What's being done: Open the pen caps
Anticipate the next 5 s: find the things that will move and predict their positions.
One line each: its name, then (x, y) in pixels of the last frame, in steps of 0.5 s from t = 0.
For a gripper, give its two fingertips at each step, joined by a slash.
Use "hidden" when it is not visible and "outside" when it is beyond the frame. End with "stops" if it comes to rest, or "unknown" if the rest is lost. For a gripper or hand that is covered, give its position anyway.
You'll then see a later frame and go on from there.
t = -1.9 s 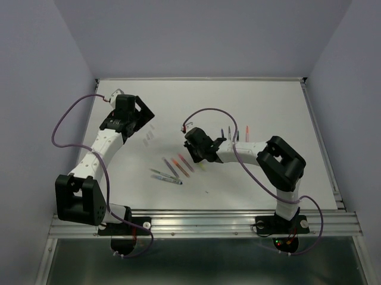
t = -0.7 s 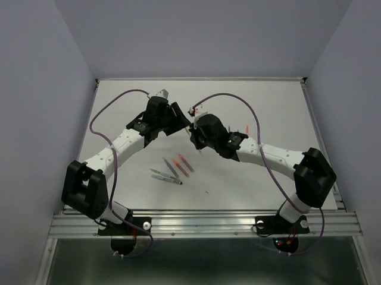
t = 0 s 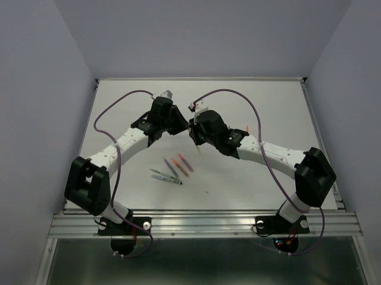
yellow pen: (193, 138) (197, 141) (200, 144) (200, 139) (199, 132) (198, 129) (197, 128) (193, 145) (197, 154) hidden (216, 146)
robot's left gripper: (188, 126)/(190, 126) (191, 130)/(192, 129) (194, 134)/(196, 133) (194, 130)/(195, 128) (193, 116)/(194, 115) (189, 115)/(197, 109) (192, 111)/(193, 110) (187, 110)/(187, 110) (156, 80)/(156, 80) (153, 124)/(154, 124) (153, 135)/(154, 134)
robot's right gripper: (190, 134)/(190, 134) (192, 141)/(192, 141) (196, 145)/(197, 145) (195, 140)/(196, 140) (196, 139)/(198, 138) (196, 139)/(197, 138) (196, 139)/(197, 138) (194, 141)/(195, 140) (200, 171)/(201, 170) (215, 149)/(216, 148) (216, 150)/(220, 149)

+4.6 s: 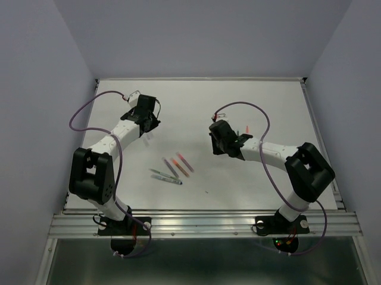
pink pen: (186, 163) (186, 163) (186, 163) (186, 163) (186, 163) (186, 163) (187, 162) (189, 154) (192, 145) (193, 139) (192, 137)
pink pen cap: (180, 156) (180, 156) (180, 156) (180, 156) (180, 156) (180, 156) hidden (183, 148) (186, 137) (188, 131) (187, 129)
robot's left gripper: (152, 125)/(153, 124) (153, 135)/(154, 134) (154, 136)/(155, 135) (151, 138)/(159, 133) (145, 132)/(161, 122) (141, 126)/(157, 115) (142, 126)/(158, 116) (149, 127)/(165, 117) (171, 130)/(187, 123) (182, 127)/(191, 124) (186, 127)/(190, 125)
robot's right gripper: (215, 148)/(216, 147) (216, 150)/(221, 149) (211, 144)/(223, 142) (205, 145)/(223, 140) (195, 154)/(211, 146) (185, 161)/(200, 151) (185, 164)/(194, 157) (190, 159)/(191, 159) (191, 141)/(192, 141) (193, 139)/(194, 139) (191, 137)/(192, 137)

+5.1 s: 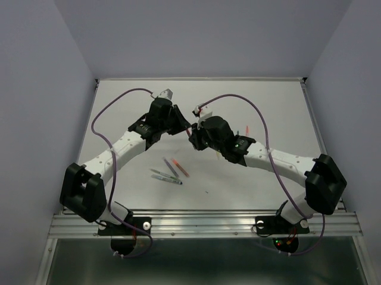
pink pen: (192, 137) (189, 136) (173, 110) (176, 114) (185, 124) (190, 134) (200, 162) (210, 148) stops
pink pen cap: (187, 129) hidden hidden hidden hidden hidden hidden (160, 134) hidden hidden (157, 140)
robot's left gripper: (187, 125)/(190, 125) (185, 126)/(187, 125) (168, 100)/(169, 98) (168, 102)/(170, 100) (181, 113)/(183, 112) (180, 109)/(182, 107) (159, 105)/(161, 104) (159, 133)/(162, 132) (158, 140)/(161, 139) (151, 142)/(167, 135) (148, 130)/(165, 121)
robot's right gripper: (190, 137)/(191, 137) (187, 142)/(188, 141) (188, 179)/(188, 179) (187, 158)/(192, 155) (183, 129)/(186, 127) (189, 148)/(190, 148) (196, 164)/(197, 163) (209, 148)/(210, 147) (209, 149)/(214, 148) (193, 151)/(209, 141) (182, 173)/(194, 159)

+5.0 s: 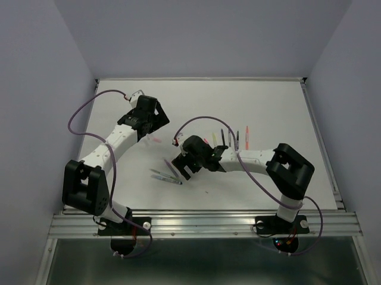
orange pen: hidden hidden (183, 163) (187, 159) (188, 148) (189, 143) (189, 141) hidden hidden (189, 139) (194, 166)
orange pen cap: hidden hidden (177, 156) (180, 151) (182, 139) (184, 133) (184, 131) hidden hidden hidden hidden
robot's left gripper: (148, 130)/(165, 121) (147, 133)/(164, 123) (148, 134)/(165, 124) (154, 134)/(171, 125) (171, 131)/(186, 125) (176, 130)/(187, 126) (179, 128)/(185, 126) (183, 127)/(184, 126) (182, 126)/(184, 125) (182, 121)/(183, 120) (160, 98)/(161, 97)
robot's right gripper: (182, 172)/(194, 158) (180, 172)/(190, 161) (182, 167)/(184, 165) (188, 165)/(189, 164) (188, 149)/(190, 148) (188, 142)/(189, 141) (186, 139)/(188, 138) (186, 138)/(188, 137) (183, 136)/(190, 134) (184, 136)/(185, 136) (192, 167)/(193, 166)

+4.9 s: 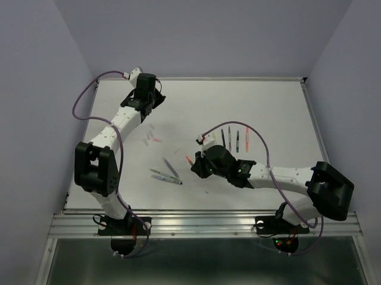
orange pen: (194, 166) hidden (202, 153) (202, 153) hidden (201, 154) (201, 154) (201, 154) hidden (201, 154) (201, 154)
purple pen: (171, 167) (171, 167) (171, 167) (171, 167) (171, 167) (171, 167) (174, 168) hidden (182, 144) (184, 142) (185, 142)
purple pen cap: (165, 160) (165, 160) (165, 160) (165, 160) (165, 160) hidden hidden hidden (177, 137) (180, 135) (180, 135)
robot's left gripper: (160, 98)/(161, 97) (158, 131)/(159, 130) (156, 138)/(158, 137) (154, 147)/(158, 145) (146, 148)/(162, 139) (141, 141)/(157, 130) (141, 141)/(157, 130) (143, 140)/(159, 129) (162, 136)/(179, 127) (168, 136)/(183, 129) (173, 134)/(183, 128)
robot's right gripper: (192, 167)/(192, 167) (203, 151)/(204, 151) (201, 150)/(209, 147) (190, 153)/(206, 144) (174, 162)/(188, 149) (170, 168)/(184, 156) (174, 168)/(180, 163) (180, 167)/(181, 167) (184, 147)/(185, 147) (186, 143)/(187, 143) (185, 144)/(186, 143)

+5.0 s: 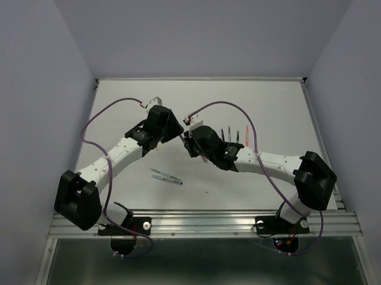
purple pen: (185, 142) (185, 141) hidden (184, 138) (191, 162) (199, 159) (206, 149) (206, 150) (205, 151) hidden (205, 151)
purple pen cap: (180, 135) hidden hidden hidden hidden hidden hidden hidden hidden hidden (161, 141)
robot's left gripper: (173, 134)/(183, 128) (178, 131)/(180, 130) (178, 129)/(181, 128) (177, 127)/(179, 126) (170, 116)/(172, 115) (154, 127)/(156, 125) (155, 142)/(157, 140) (157, 146)/(159, 145) (155, 148)/(167, 142) (150, 141)/(166, 132) (138, 138)/(154, 127)
robot's right gripper: (185, 144)/(186, 143) (184, 144)/(184, 143) (179, 143)/(188, 138) (182, 142)/(182, 141) (193, 164)/(194, 164) (205, 155)/(206, 154) (205, 150)/(206, 149) (199, 151)/(211, 144) (193, 159)/(205, 147) (177, 172)/(188, 157) (163, 173)/(174, 157)

